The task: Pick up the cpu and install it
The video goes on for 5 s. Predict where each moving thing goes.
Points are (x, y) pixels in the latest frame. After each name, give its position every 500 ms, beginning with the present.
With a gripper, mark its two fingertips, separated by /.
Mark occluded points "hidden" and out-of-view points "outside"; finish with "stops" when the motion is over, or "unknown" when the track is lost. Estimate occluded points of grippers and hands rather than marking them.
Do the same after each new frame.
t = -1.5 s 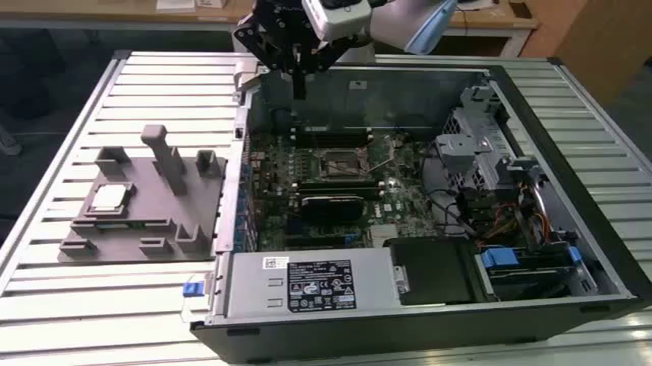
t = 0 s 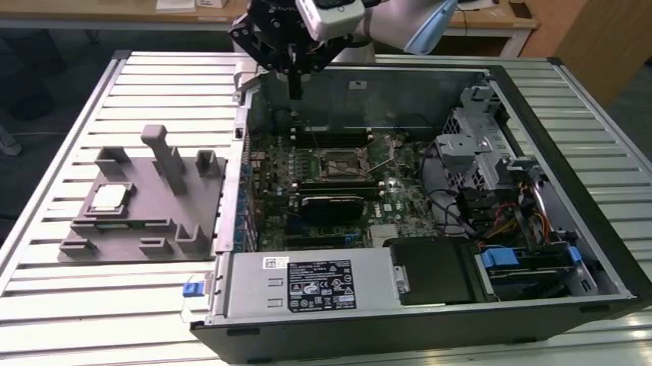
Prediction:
gripper: (297, 95)/(297, 95) (293, 95)/(293, 95) (288, 95)/(288, 95) (282, 95)/(281, 95) (275, 95)/(274, 95) (268, 95)/(268, 95) (261, 95)/(261, 95) (254, 95)/(254, 95) (247, 95)/(247, 95) (240, 95)/(240, 95) (233, 95)/(233, 95)

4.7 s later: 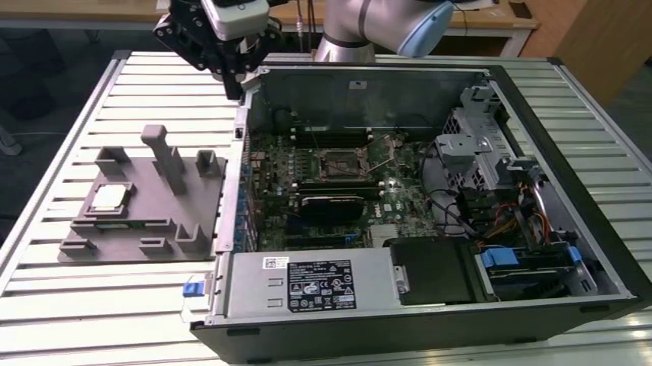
gripper: (238, 95)/(237, 95) (230, 95)/(230, 95) (223, 95)/(222, 95) (215, 96)/(215, 96) (206, 98)/(205, 98) (194, 101)/(194, 101) (183, 105)/(182, 105) (172, 110)/(172, 110) (162, 114)/(161, 114) (150, 118)/(149, 118) (141, 123)/(140, 123)

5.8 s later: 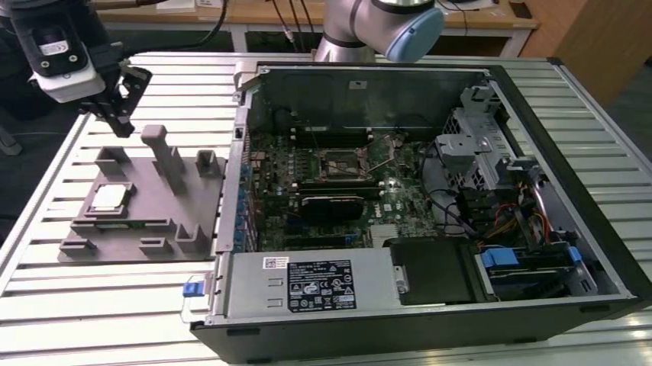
gripper: (129, 132)/(128, 132) (123, 136)/(122, 136) (118, 140)/(118, 140) (115, 143)/(114, 143) (113, 144)/(113, 144) (112, 145)/(112, 145) (112, 145)/(111, 145) (111, 146)/(111, 146) (109, 147)/(109, 147) (107, 150)/(107, 150) (104, 153)/(104, 153)

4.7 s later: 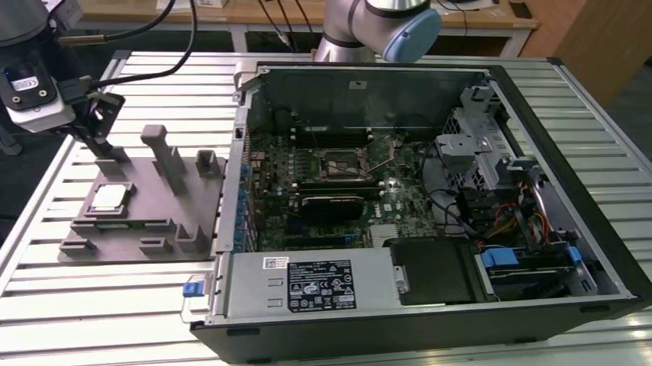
gripper: (106, 151)/(106, 151) (102, 154)/(102, 154) (100, 157)/(100, 157) (101, 161)/(101, 161) (102, 165)/(102, 165) (102, 169)/(102, 169) (103, 173)/(103, 173) (104, 177)/(104, 177) (104, 180)/(104, 180) (102, 183)/(101, 183) (103, 186)/(102, 186)

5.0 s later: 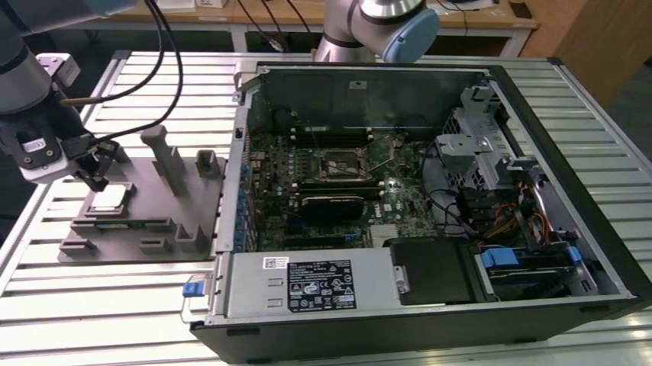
gripper: (103, 186)/(102, 186) (105, 188)/(105, 188) (107, 188)/(107, 188) (109, 190)/(109, 190) (111, 192)/(110, 192) (111, 193)/(111, 193) (111, 193)/(111, 193) (113, 193)/(110, 193) (120, 193)/(102, 193) (124, 192)/(97, 193) (126, 192)/(95, 193)

